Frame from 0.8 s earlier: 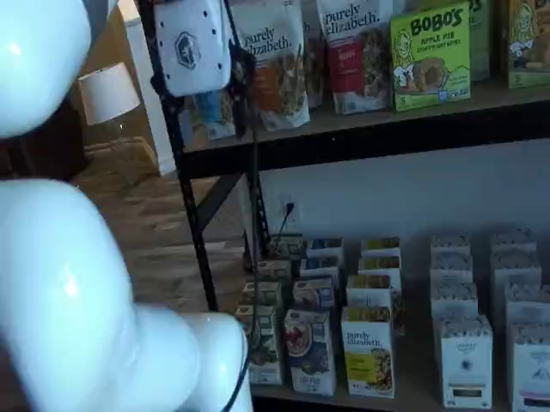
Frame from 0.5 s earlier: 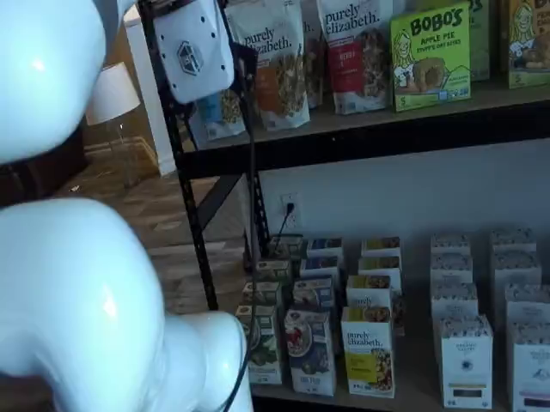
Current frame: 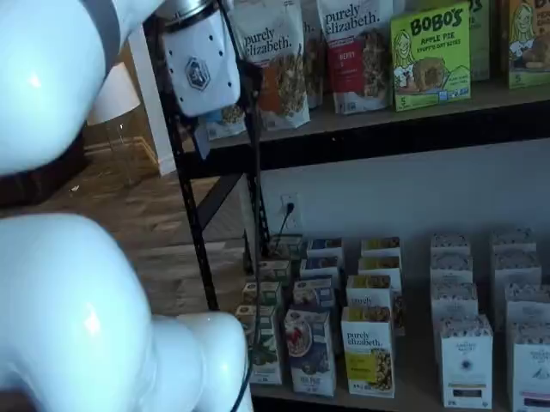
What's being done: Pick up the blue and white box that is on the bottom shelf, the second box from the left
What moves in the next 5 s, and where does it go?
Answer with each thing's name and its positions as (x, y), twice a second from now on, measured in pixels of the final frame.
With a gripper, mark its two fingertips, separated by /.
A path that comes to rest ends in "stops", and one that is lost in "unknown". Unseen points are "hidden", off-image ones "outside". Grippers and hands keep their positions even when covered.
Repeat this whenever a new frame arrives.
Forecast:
gripper: (206, 150)/(252, 138) (218, 169)/(264, 161) (233, 195)/(276, 188) (245, 223)/(286, 217) (247, 248)/(287, 244) (246, 267)/(284, 263) (248, 281)/(285, 278) (248, 292)/(284, 291) (249, 304)/(284, 303) (257, 320)/(291, 319) (269, 331)/(302, 331)

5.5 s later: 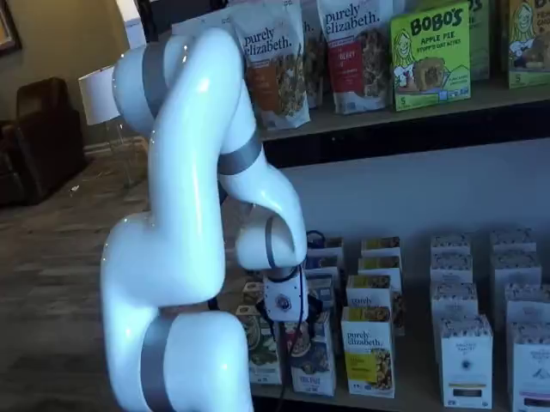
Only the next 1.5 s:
gripper: (279, 335)/(312, 335) (286, 331)/(318, 331) (288, 321)/(318, 322) (289, 314)/(318, 314)

